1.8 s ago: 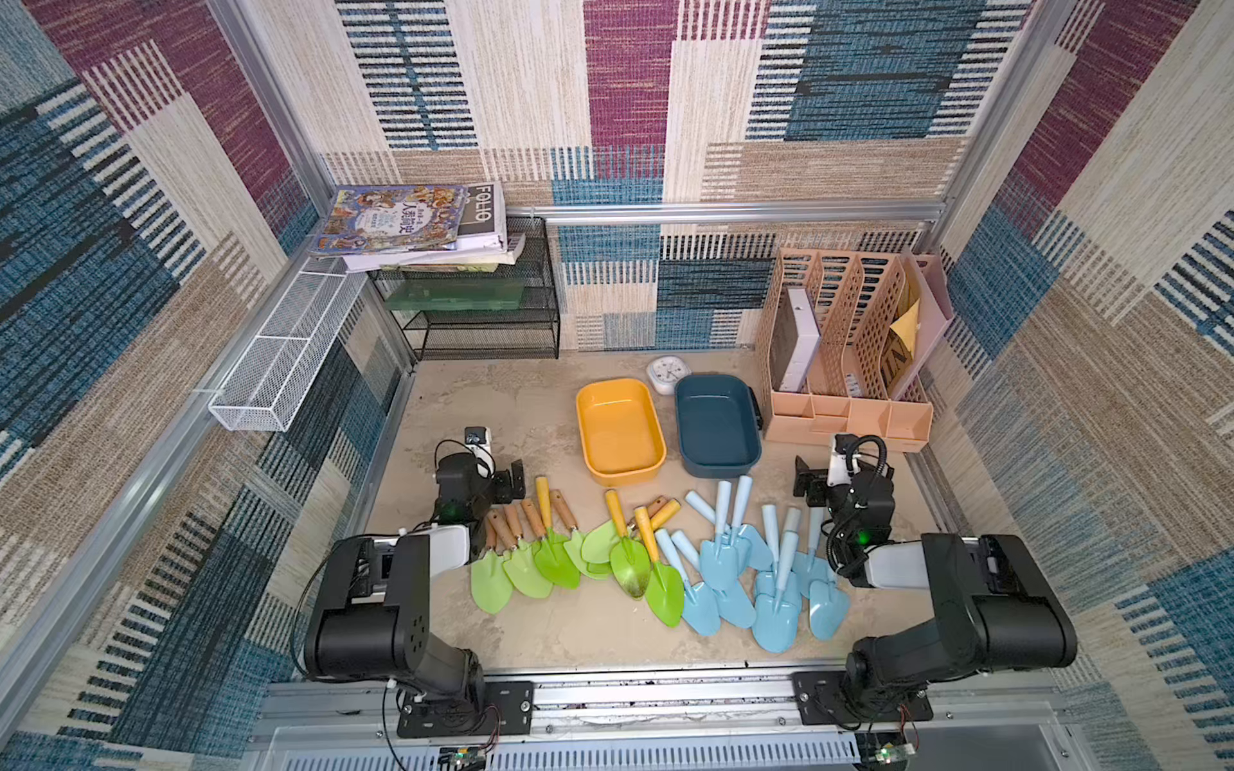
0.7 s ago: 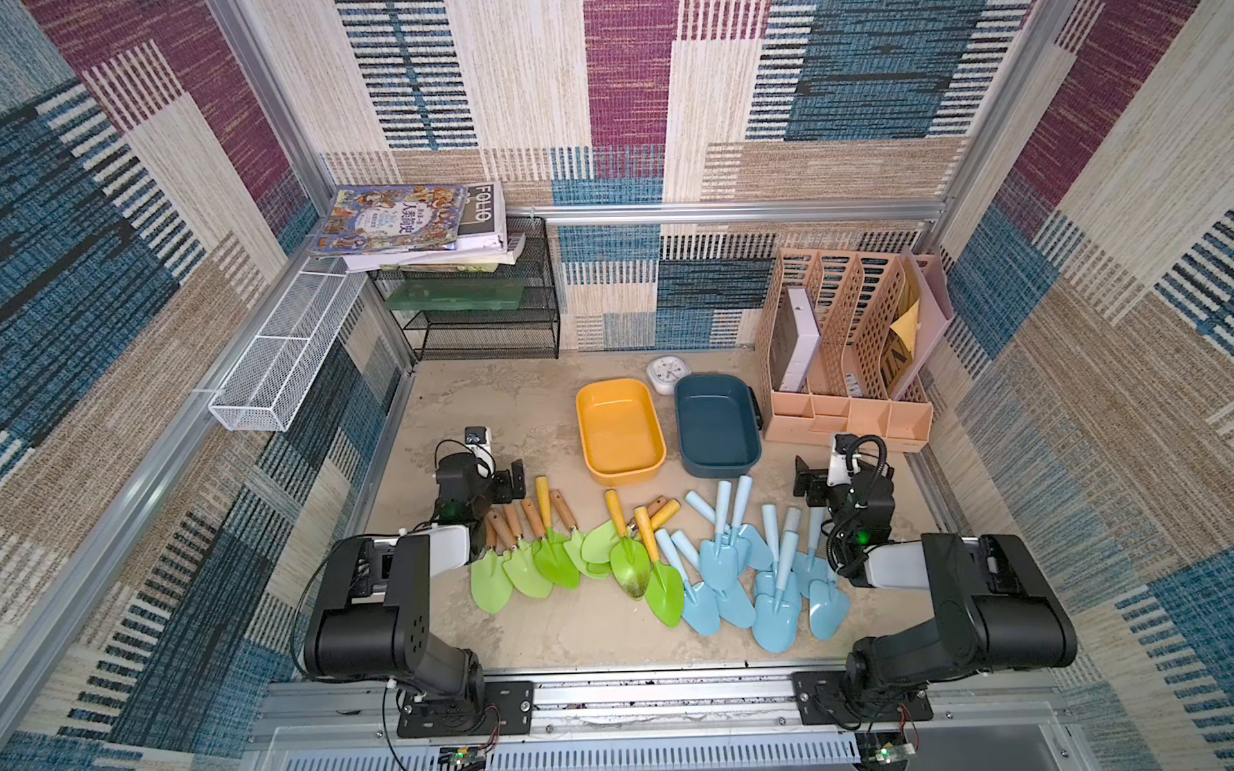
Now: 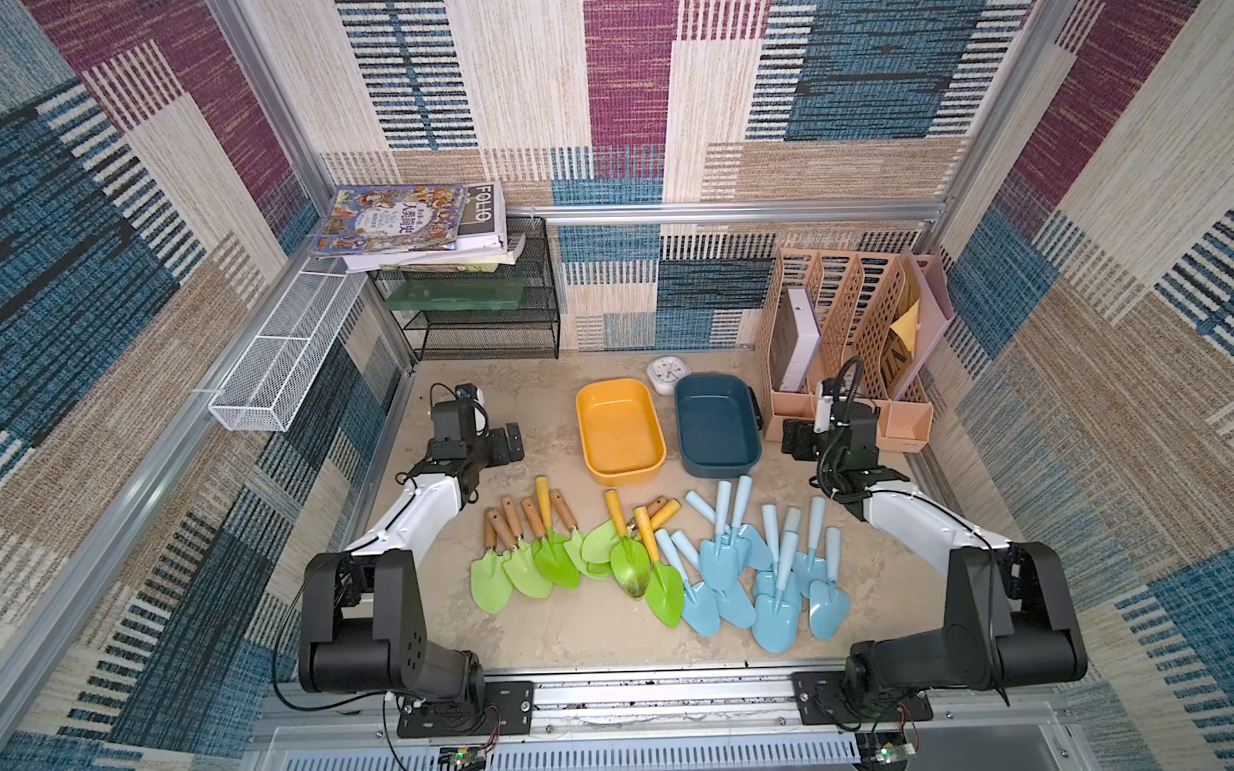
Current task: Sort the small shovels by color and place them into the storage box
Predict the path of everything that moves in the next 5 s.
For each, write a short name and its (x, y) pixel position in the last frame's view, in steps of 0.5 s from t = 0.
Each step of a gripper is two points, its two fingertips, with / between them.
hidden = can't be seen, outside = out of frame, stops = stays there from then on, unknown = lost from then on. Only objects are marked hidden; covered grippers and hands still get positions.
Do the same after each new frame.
light blue shovel: (721, 547) (721, 547) (721, 547) (721, 547) (719, 543) (714, 507) (724, 452) (728, 427) stops
robot's left gripper: (473, 442)/(518, 434) (520, 456)/(555, 454) (556, 465)/(591, 467) (554, 466)/(590, 468) (554, 466)/(590, 467) (554, 467)/(596, 467) (561, 474)/(602, 474) (563, 481)/(606, 482) (563, 485)/(605, 487) (565, 486)/(608, 488) (578, 497)/(623, 501)
robot's right gripper: (786, 422)/(828, 425) (732, 472)/(756, 476) (706, 490)/(724, 494) (708, 502)/(724, 505) (708, 499)/(719, 501) (693, 451)/(703, 452) (719, 380)/(728, 381) (712, 382)/(722, 382) (710, 398)/(719, 398) (708, 401)/(727, 400) (701, 383)/(722, 381)

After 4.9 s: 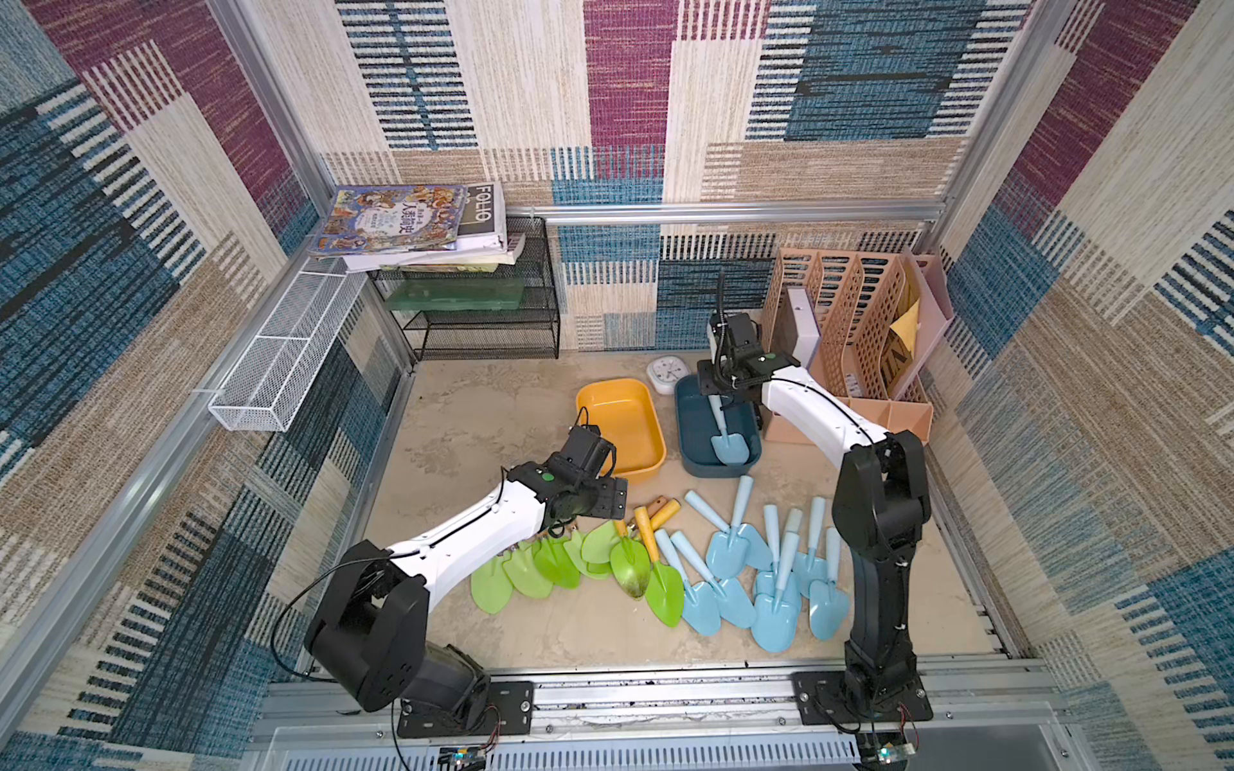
pale green shovel, wooden handle: (575, 540) (575, 540) (575, 540) (575, 540) (575, 538) (575, 508) (595, 454) (634, 427) (640, 435) stops
robot's left gripper: (576, 494)/(621, 498) (573, 506)/(617, 510) (551, 518)/(591, 515) (560, 523)/(594, 517) (571, 519)/(578, 518) (565, 492)/(575, 491) (599, 407)/(609, 405) (627, 405)/(636, 404) (637, 412)/(647, 408) (615, 413)/(642, 406) (621, 447)/(645, 439)
robot's right gripper: (701, 378)/(722, 376) (693, 411)/(713, 408) (691, 415)/(711, 413) (698, 430)/(718, 428) (704, 431)/(723, 429) (703, 430)/(722, 428) (717, 418)/(736, 418) (742, 428)/(761, 428) (744, 435)/(765, 435) (734, 457)/(758, 459) (719, 480)/(744, 481)

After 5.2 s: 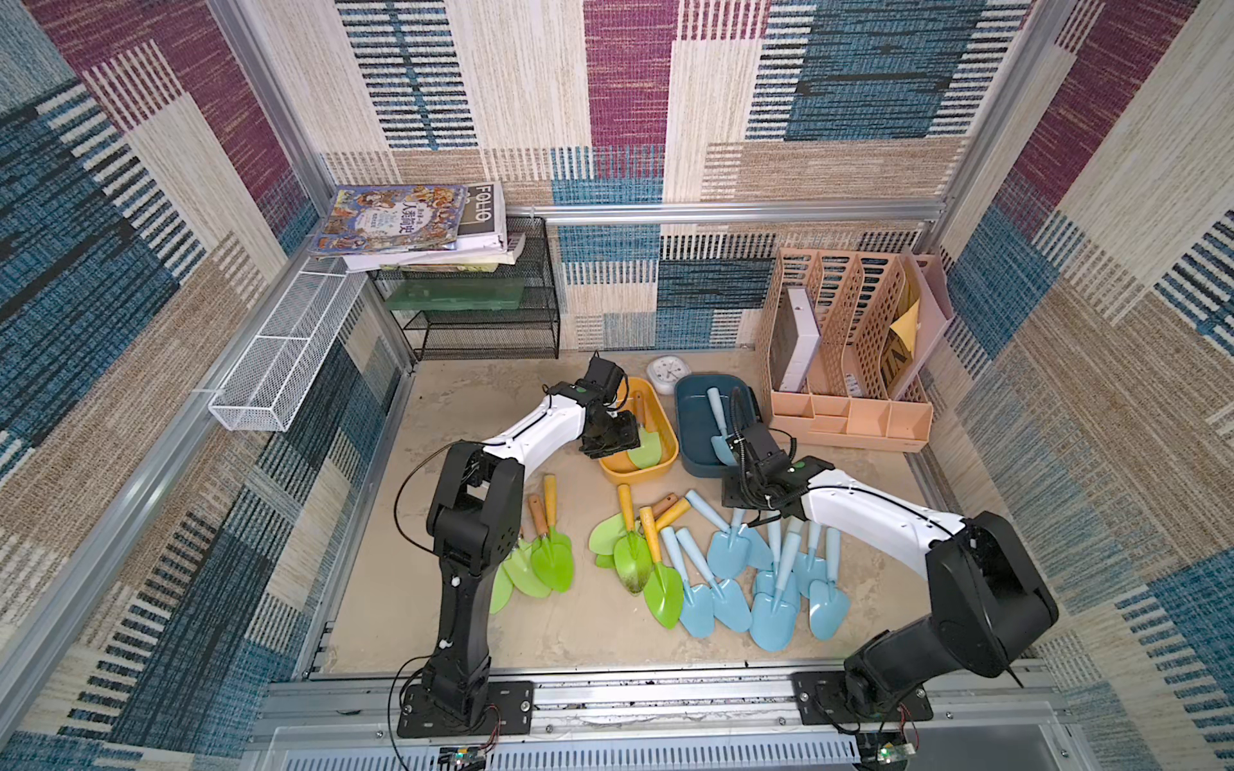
light blue shovel: (731, 538) (731, 538) (735, 538) (746, 540) (752, 478) (737, 416) (710, 423) (702, 431) stops
robot's left gripper: (614, 451)/(639, 444) (587, 442)/(612, 438) (574, 445)/(601, 441) (579, 455)/(606, 450) (582, 459)/(608, 453) (575, 462)/(602, 455) (563, 468)/(590, 460) (561, 471)/(590, 463) (552, 496)/(582, 488) (529, 520)/(557, 512) (528, 523)/(547, 515)
robot's right gripper: (724, 489)/(748, 491) (733, 495)/(757, 499) (734, 503)/(751, 506) (742, 502)/(753, 504) (752, 432)/(763, 434) (731, 373)/(740, 373) (697, 391)/(706, 391) (688, 399)/(704, 399) (684, 402)/(702, 401) (677, 438)/(694, 436) (677, 442)/(694, 440)

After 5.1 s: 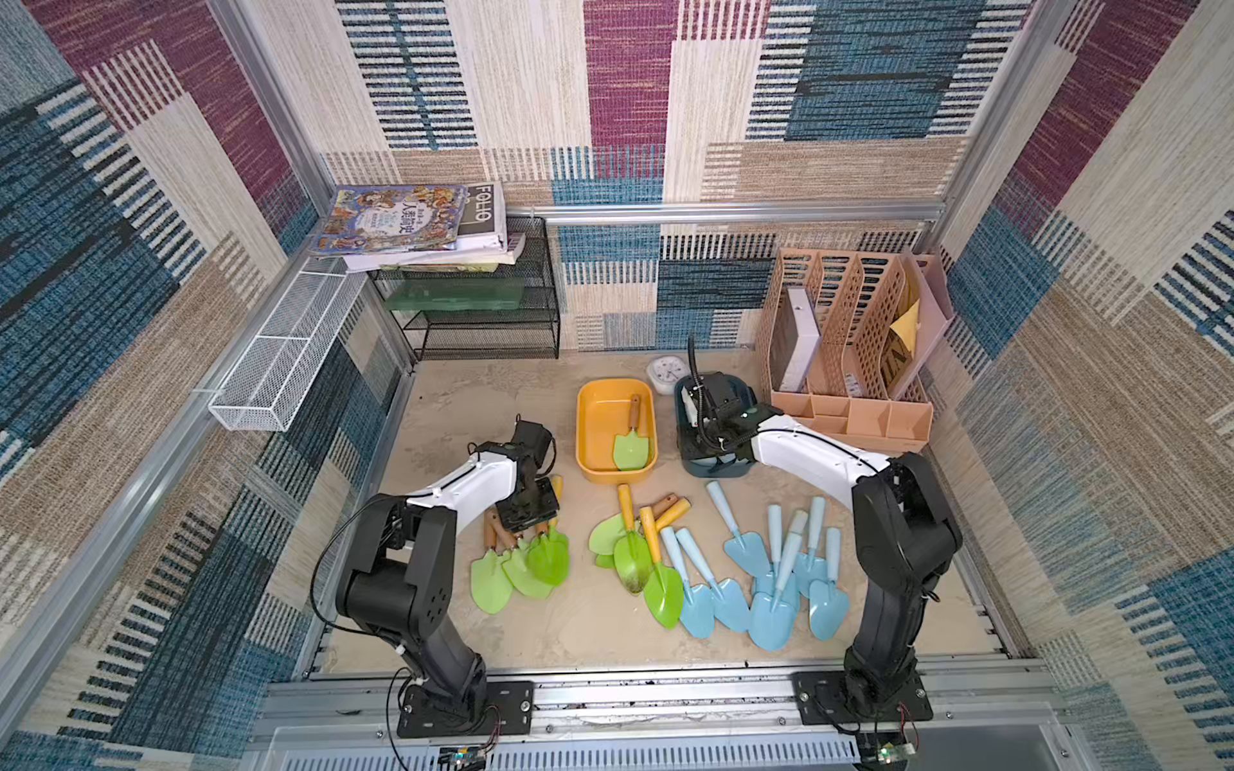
light blue shovel: (738, 538) (738, 538) (738, 538) (738, 538) (738, 538) (738, 538) (738, 538) (737, 539) (736, 537) (756, 486) (747, 414)
bright green shovel, wooden handle: (546, 547) (548, 549) (568, 475) (600, 429) (611, 430) stops
robot's left gripper: (528, 526)/(546, 518) (539, 525)/(546, 523) (551, 441)/(560, 437) (607, 382)/(615, 381) (615, 410)/(623, 410) (610, 405)/(626, 405) (584, 457)/(602, 454) (579, 466)/(597, 463) stops
robot's right gripper: (678, 445)/(695, 443) (679, 447)/(696, 445) (688, 434)/(705, 433) (722, 433)/(740, 433) (732, 451)/(750, 451) (727, 470)/(749, 470) (713, 500)/(735, 499) (713, 518)/(732, 516) (721, 517)/(730, 517) (754, 449)/(765, 450) (740, 386)/(749, 386)

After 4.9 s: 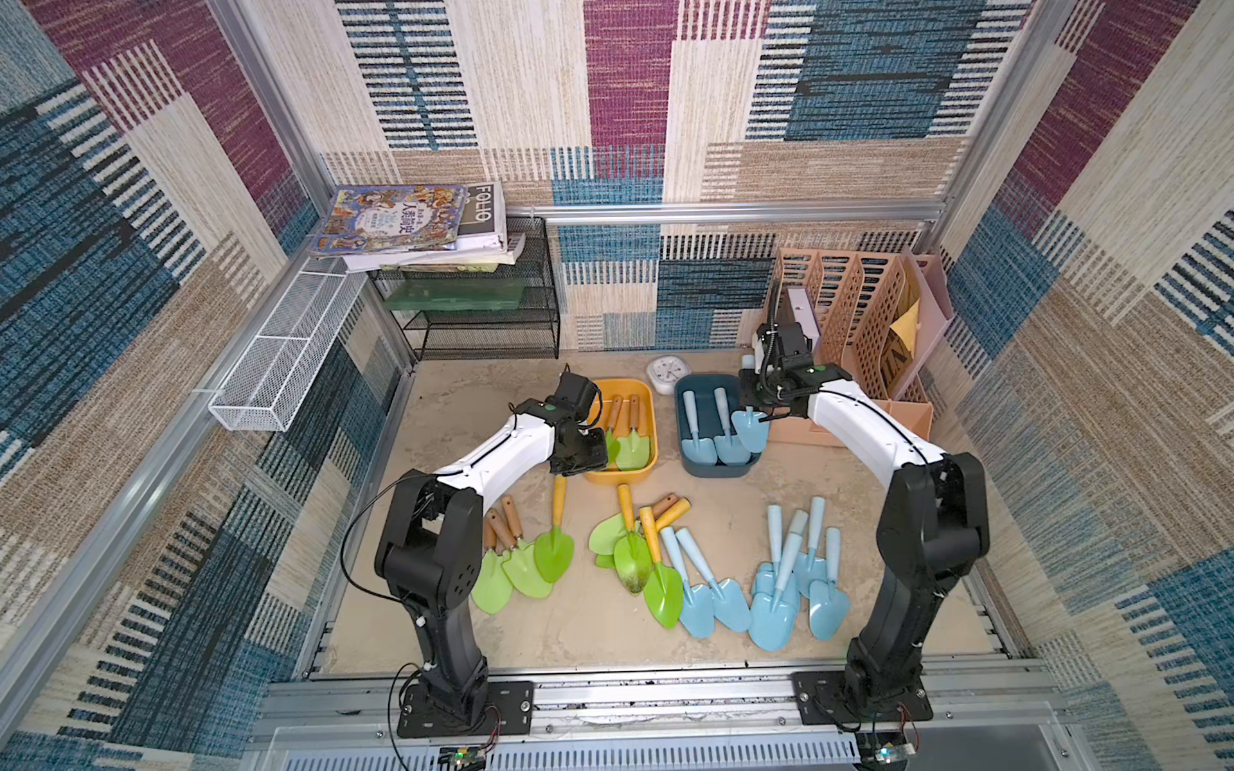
light blue shovel: (750, 414) (734, 418) (730, 434) stops
green shovel, yellow handle: (553, 540) (553, 540) (553, 540) (553, 540) (553, 540) (557, 538) (563, 478) (594, 429) (606, 434) (614, 441) (616, 443)
robot's left gripper: (586, 467)/(603, 463) (581, 467)/(599, 462) (578, 473)/(596, 469) (566, 489)/(587, 484) (552, 510)/(573, 506) (554, 516)/(561, 515) (552, 460)/(560, 459) (595, 399)/(602, 398) (608, 412)/(615, 412) (604, 419)/(621, 419) (592, 444)/(610, 443)
robot's right gripper: (742, 389)/(752, 389) (724, 398)/(732, 398) (716, 413)/(728, 413) (710, 396)/(729, 395) (704, 430)/(724, 428) (704, 436)/(724, 434) (703, 429)/(722, 428) (726, 430)/(745, 430) (744, 439)/(763, 439) (742, 442)/(762, 442) (695, 488)/(715, 483)

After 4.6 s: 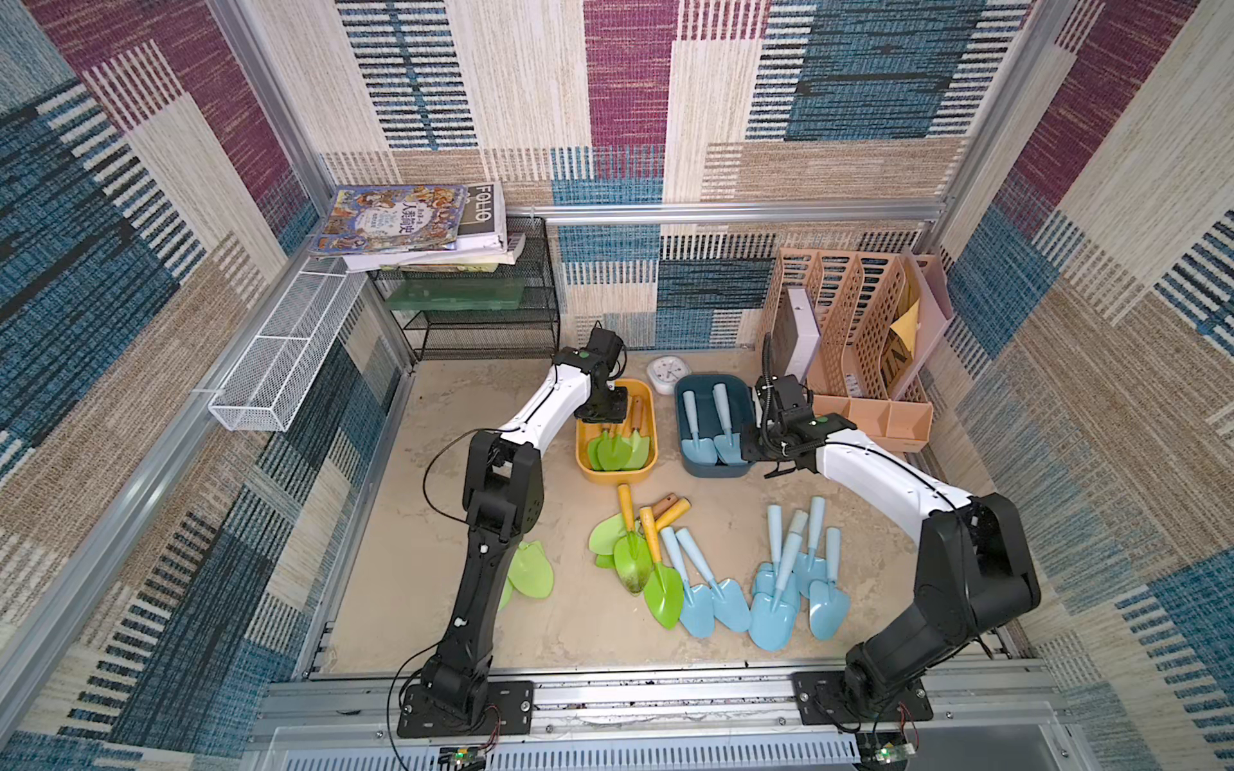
light blue shovel: (719, 588) (719, 588) (719, 588) (719, 588) (724, 588) (741, 520) (744, 438) (719, 422) (711, 438) stops
robot's left gripper: (605, 419)/(621, 419) (591, 450)/(609, 449) (584, 468)/(603, 465) (585, 463)/(603, 460) (587, 452)/(605, 449) (587, 452)/(606, 449) (584, 457)/(603, 453) (580, 458)/(599, 454) (578, 464)/(597, 460) (567, 474)/(591, 470) (513, 515)/(538, 508)
robot's right gripper: (740, 443)/(760, 444) (690, 498)/(710, 492) (676, 554)/(696, 545) (687, 563)/(707, 556) (697, 555)/(706, 553) (737, 482)/(748, 481) (731, 398)/(741, 397) (697, 396)/(706, 394) (689, 411)/(698, 411) (688, 408)/(706, 406) (673, 446)/(692, 441)

